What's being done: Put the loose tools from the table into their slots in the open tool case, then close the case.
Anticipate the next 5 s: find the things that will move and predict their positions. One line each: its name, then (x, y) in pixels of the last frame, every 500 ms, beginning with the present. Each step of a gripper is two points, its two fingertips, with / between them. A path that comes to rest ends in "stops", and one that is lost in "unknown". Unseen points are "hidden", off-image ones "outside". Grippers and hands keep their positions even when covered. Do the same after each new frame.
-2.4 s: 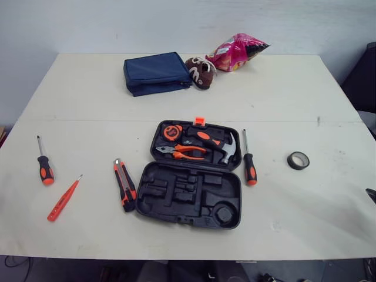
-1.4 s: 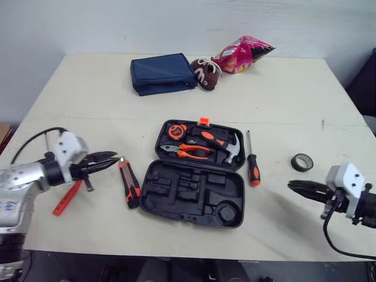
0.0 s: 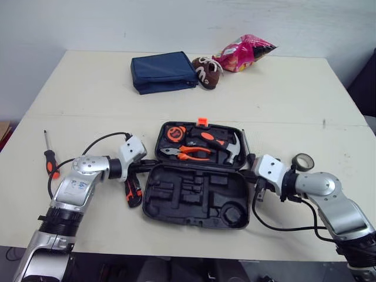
black tool case: (197, 175) (196, 181) (195, 184) (195, 185) (194, 185) (194, 185) (197, 186) stops
black and orange screwdriver: (51, 156) (51, 155) (52, 154) (53, 155) (51, 158) (52, 157) (58, 154) (60, 153) (59, 155) (76, 141) (140, 156)
black and orange screwdriver: (251, 158) (252, 159) (253, 160) (253, 161) (251, 160) (252, 161) (256, 162) stops
orange voltage tester pen: (69, 191) (70, 190) (71, 191) (72, 193) (70, 195) (71, 195) (75, 191) stops
left gripper: (159, 161)/(160, 165) (155, 169)/(156, 173) (121, 164)/(122, 167) (94, 157)/(96, 160) outside (15, 176)/(31, 184) (38, 173)/(64, 179) (48, 161)/(74, 162) (52, 159)/(70, 160) (70, 146)/(78, 151) (128, 154)/(129, 166)
right gripper: (239, 171)/(238, 175) (236, 174)/(236, 177) (267, 174)/(266, 178) (319, 176)/(318, 179) (357, 172)/(347, 183) (325, 153)/(306, 180) (281, 145)/(267, 178) (263, 152)/(251, 187) (253, 157)/(243, 194) (252, 159)/(243, 198) (262, 165)/(253, 202)

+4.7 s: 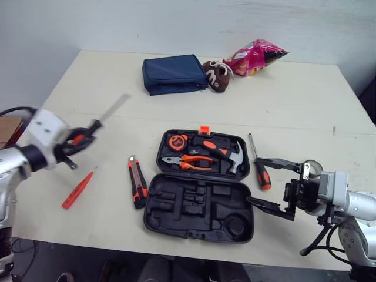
black tool case: (201, 186) (198, 186) (199, 186) (201, 186) (203, 186) (204, 186) (203, 186) (206, 186) (209, 187) (207, 187) (203, 187)
black and orange screwdriver: (95, 125) (171, 176) (190, 184) (190, 184) (193, 184) (194, 185) (194, 185) (198, 186) (200, 187) (199, 187) (196, 187)
black and orange screwdriver: (259, 163) (257, 162) (258, 163) (259, 163) (262, 163) (263, 164) (262, 164) (266, 166) (267, 167) (267, 166) (261, 164)
orange voltage tester pen: (79, 189) (76, 190) (77, 190) hidden hidden hidden (83, 186) (87, 184) (89, 184) hidden (82, 189)
orange and black utility knife: (137, 182) (135, 183) (136, 183) (137, 182) (139, 181) (141, 180) (141, 180) (144, 180) (146, 180) (145, 180) (139, 182)
left gripper: (88, 129)/(95, 138) (155, 170)/(152, 184) (173, 179)/(173, 189) (174, 179)/(174, 189) (180, 178)/(180, 188) (190, 176)/(191, 180) (197, 180)/(196, 183) (204, 182)/(203, 185) (211, 184)/(210, 187) (194, 157)/(196, 164) (86, 146)/(102, 169)
right gripper: (254, 160)/(246, 199) (267, 169)/(258, 204) (269, 183)/(261, 220) (271, 182)/(261, 218) (270, 176)/(259, 211) (269, 174)/(257, 209) (269, 172)/(256, 206) (269, 169)/(256, 203) (267, 166)/(253, 199) (296, 167)/(278, 199) (364, 199)/(341, 220)

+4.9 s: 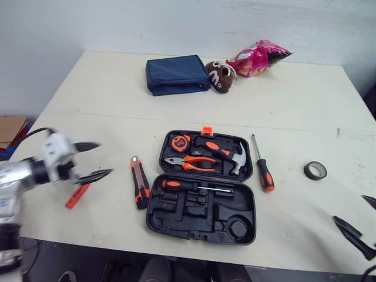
black and orange screwdriver: (262, 164) (259, 163) (262, 164) (263, 164) (258, 163) (259, 155) (265, 142) (207, 184) (212, 197) stops
left gripper: (100, 145)/(113, 170) (31, 151)/(56, 165) (115, 142)/(128, 167) (169, 151)/(171, 187) (176, 159)/(176, 195) (179, 159)/(178, 197) (179, 155)/(178, 195) (156, 191)/(146, 231) (151, 189)/(145, 228) (151, 187)/(146, 226) (150, 186)/(146, 225)
right gripper: (361, 196)/(333, 216) (375, 211)/(374, 233) (327, 166)/(297, 179) (300, 172)/(273, 180) (277, 172)/(259, 180) (273, 166)/(259, 173) (282, 156)/(268, 162) (229, 187)/(227, 203) (234, 194)/(233, 207) (234, 192)/(233, 209) (235, 190)/(234, 211)

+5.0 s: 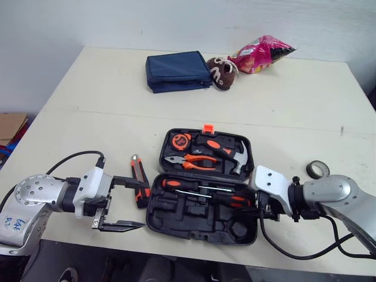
black and orange screwdriver: (214, 197) (214, 197) (214, 197) (210, 197) (205, 197) (206, 197) (206, 197) stops
left gripper: (150, 186)/(146, 225) (150, 187)/(146, 226) (154, 183)/(150, 221) (154, 186)/(151, 223) (154, 184)/(152, 221) (154, 181)/(153, 217) (90, 177)/(99, 202) (26, 172)/(45, 187) (17, 175)/(40, 186) (45, 182)/(66, 194) (65, 187)/(83, 195)
right gripper: (235, 190)/(234, 211) (242, 178)/(237, 202) (213, 190)/(211, 195) (208, 197)/(207, 202) (202, 195)/(202, 199) (203, 193)/(203, 198) (275, 195)/(271, 205) (347, 196)/(339, 213) (342, 187)/(331, 212) (285, 170)/(273, 206) (258, 176)/(250, 220)

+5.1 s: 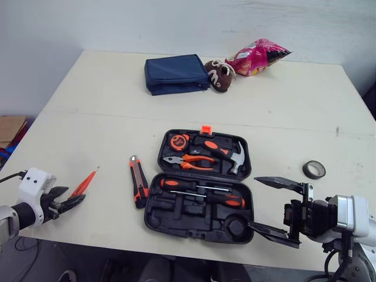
orange voltage tester pen: (82, 187) (91, 181) (141, 192) (174, 199) (177, 200) stops
left gripper: (69, 187)/(86, 194) (88, 183)/(95, 187) (136, 189)/(136, 197) (168, 194)/(166, 204) (171, 194)/(170, 205) (167, 195)/(166, 207) (162, 195)/(162, 210) (167, 186)/(166, 198) (174, 185)/(174, 189) (176, 191)/(175, 194) (176, 192)/(175, 196)
right gripper: (254, 178)/(247, 223) (255, 179)/(247, 220) (256, 186)/(250, 225) (255, 188)/(250, 226) (255, 185)/(247, 223) (255, 186)/(247, 224) (254, 187)/(247, 225) (255, 187)/(248, 224) stops

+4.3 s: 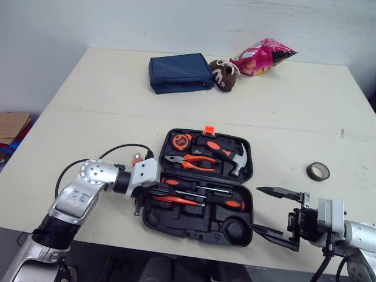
left gripper: (176, 190)/(175, 194) (176, 192)/(175, 195) (176, 193)/(175, 197) (177, 194)/(176, 198) (180, 194)/(179, 197) (143, 182)/(149, 189) (79, 163)/(96, 176) (65, 164)/(87, 182) (107, 185)/(127, 204) (121, 188)/(141, 207) (121, 182)/(142, 197)
right gripper: (256, 188)/(248, 225) (256, 186)/(248, 222) (256, 183)/(247, 219) (256, 182)/(247, 217) (259, 183)/(249, 217) (292, 186)/(277, 217) (342, 190)/(321, 217) (339, 187)/(320, 214) (301, 178)/(288, 208) (294, 176)/(282, 206) (291, 177)/(279, 207)

